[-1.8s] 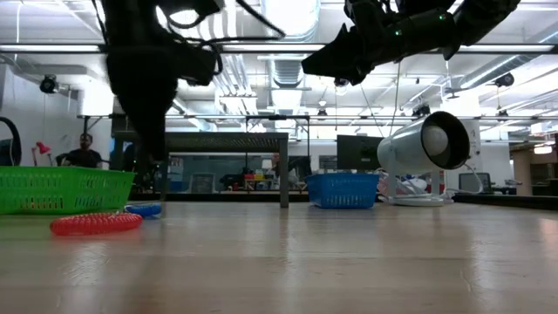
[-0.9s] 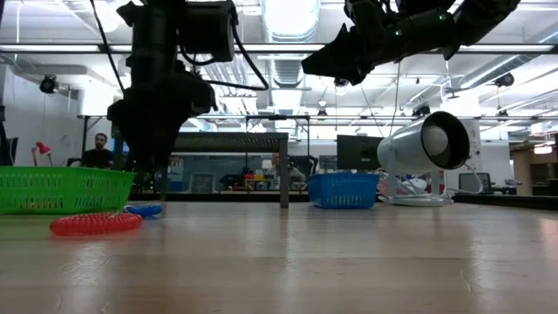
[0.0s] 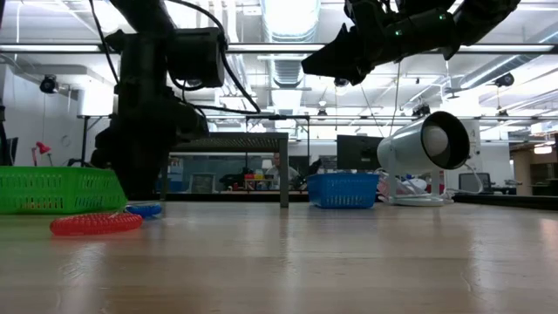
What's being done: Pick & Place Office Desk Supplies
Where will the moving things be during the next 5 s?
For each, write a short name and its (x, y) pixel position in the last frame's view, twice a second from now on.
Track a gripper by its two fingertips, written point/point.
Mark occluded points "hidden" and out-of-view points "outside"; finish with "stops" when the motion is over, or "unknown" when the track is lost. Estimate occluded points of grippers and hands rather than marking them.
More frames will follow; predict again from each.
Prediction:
blue spiral wrist coil: (143, 210) (142, 211) (140, 211) (138, 211) (137, 199) (137, 187) (136, 174) (116, 139) (102, 121) (91, 130) (81, 160)
robot's left gripper: (132, 198)/(145, 197) (122, 216)/(135, 218) (129, 217)/(136, 218) (134, 218)/(136, 218) (134, 216)/(136, 216) (134, 200)/(136, 200) (136, 175)/(138, 174) (117, 133)/(120, 133) (94, 115)/(97, 115) (86, 125)/(89, 125) (75, 159)/(78, 160)

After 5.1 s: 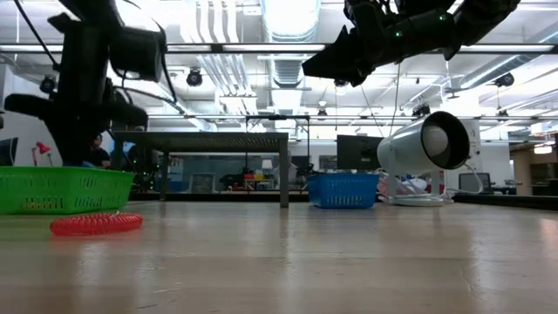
robot's left gripper: (72, 167)/(75, 167) (62, 188)/(67, 188) (56, 191)/(77, 192) (49, 190)/(77, 192) (99, 145)/(120, 144) (145, 100)/(162, 93) (155, 82)/(168, 70) (147, 118)/(164, 99) (75, 127)/(72, 100) (81, 176)/(68, 174) (99, 209)/(83, 224)

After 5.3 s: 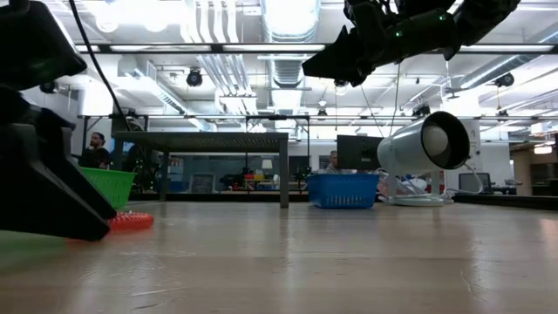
red spiral wrist coil: (110, 223) (110, 223) (114, 223) (114, 223) (110, 223) (104, 224) (101, 185) (99, 146) (96, 107) (57, 125) (56, 136)
robot's left gripper: (114, 215)/(104, 230) (115, 198)/(107, 211) (119, 228)/(115, 238) (112, 238)/(108, 246) (110, 241)/(108, 245) (110, 231)/(108, 233) (114, 184)/(113, 184) (125, 125)/(125, 123) (114, 95)/(115, 92) (66, 123)/(70, 122) (77, 124)/(81, 124)

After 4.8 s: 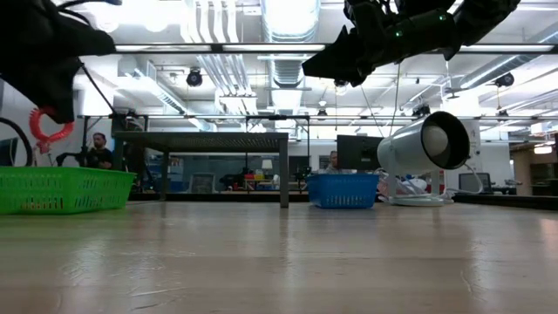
red spiral wrist coil: (51, 125) (63, 154) (53, 178) hidden hidden hidden hidden hidden hidden hidden hidden
robot's left gripper: (66, 122)/(71, 122) (78, 150)/(82, 149) (67, 188)/(72, 187) (58, 191)/(69, 191) (59, 189)/(71, 189) (62, 185)/(74, 184) (76, 152)/(88, 151) (137, 105)/(145, 103) (142, 99)/(149, 96) (103, 103)/(108, 97) (5, 113)/(7, 106)

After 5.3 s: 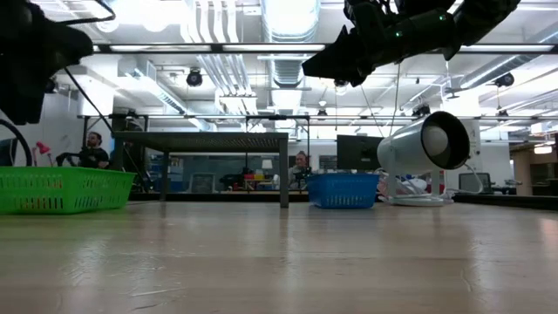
green plastic basket: (65, 190) (65, 190) (65, 190) (65, 190) (65, 190) (65, 190) (65, 190) (65, 190) (66, 190) (76, 190) (90, 190)
robot's left gripper: (25, 125)/(37, 123) (29, 128)/(54, 127) (43, 144)/(66, 145) (54, 154)/(71, 155) (55, 154)/(72, 156) (59, 156)/(72, 159) (55, 159)/(69, 163) (47, 170)/(61, 173) (47, 183)/(59, 188) (56, 186)/(68, 190) (90, 194)/(104, 194)

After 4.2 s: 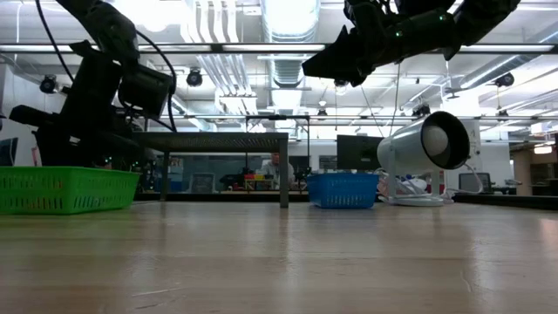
green plastic basket: (67, 190) (82, 190) (96, 190) (102, 190) (102, 190) (103, 190) (106, 188) (108, 185) (121, 145) (134, 106) (144, 74)
robot's left gripper: (50, 184)/(62, 189) (63, 189)/(76, 192) (99, 194)/(112, 194) (88, 193)/(101, 193) (83, 191)/(97, 191) (87, 194)/(101, 194) (88, 194)/(89, 194) (89, 186)/(91, 186) (122, 146)/(124, 146) (124, 106)/(126, 105) (132, 85)/(133, 85)

